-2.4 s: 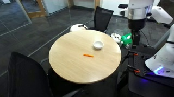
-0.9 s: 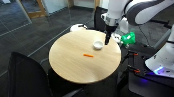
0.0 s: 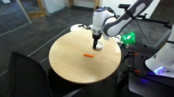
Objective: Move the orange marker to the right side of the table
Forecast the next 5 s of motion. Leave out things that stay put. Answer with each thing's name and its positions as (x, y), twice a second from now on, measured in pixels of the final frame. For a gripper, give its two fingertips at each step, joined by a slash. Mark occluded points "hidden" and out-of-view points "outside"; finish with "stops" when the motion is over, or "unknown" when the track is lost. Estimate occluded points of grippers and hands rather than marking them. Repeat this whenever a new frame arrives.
orange marker: (88, 56) (88, 56) (88, 56) (88, 56) (88, 56) (88, 56) (88, 56) (88, 55) (90, 54) (94, 51) (97, 47)
gripper: (95, 43)/(94, 49) (92, 47)/(91, 53) (91, 50)/(89, 56) (91, 50)/(89, 56) (90, 51)/(88, 56) (88, 52)/(87, 57) (86, 52)/(85, 57) (86, 53)/(85, 56) (85, 55)/(85, 56) (87, 52)/(86, 53) (93, 46)/(92, 47)

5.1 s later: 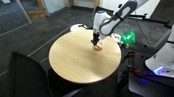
orange marker: (98, 47) (106, 43) (114, 39) (113, 39) (111, 40) (111, 41) (111, 43) (110, 45) (110, 46) stops
gripper: (95, 45)/(94, 46) (104, 41)/(103, 41) (111, 37)/(110, 37) (111, 37)/(110, 38) (110, 38)/(109, 38) (110, 39)/(109, 40) (110, 40)/(109, 41) (110, 42)/(109, 43) (110, 44)/(109, 44) (112, 43)/(107, 43) (112, 41)/(106, 41)

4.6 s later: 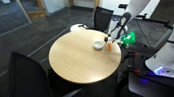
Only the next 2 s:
gripper: (112, 42)/(106, 43) (112, 40)/(106, 41) (113, 38)/(107, 39) (114, 36)/(108, 37) (115, 34)/(110, 36)

